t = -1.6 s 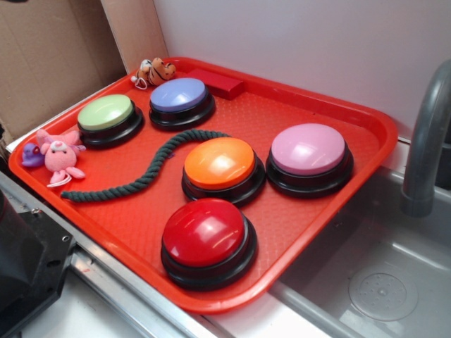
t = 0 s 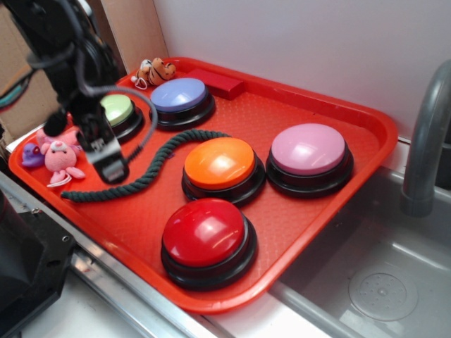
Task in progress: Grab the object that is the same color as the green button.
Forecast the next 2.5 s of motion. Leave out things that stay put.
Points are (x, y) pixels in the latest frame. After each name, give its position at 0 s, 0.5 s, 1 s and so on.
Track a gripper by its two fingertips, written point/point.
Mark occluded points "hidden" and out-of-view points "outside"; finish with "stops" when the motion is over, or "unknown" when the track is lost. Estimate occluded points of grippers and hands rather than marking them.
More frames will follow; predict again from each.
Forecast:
dark green rope: (154, 167) (154, 167) (154, 167) (154, 167) (152, 166) (145, 135)
robot's right gripper: (109, 135)/(124, 169) (125, 174)/(137, 206) (134, 180)/(148, 214) (144, 183)/(153, 203) (144, 184)/(150, 194) (133, 146)/(142, 152)

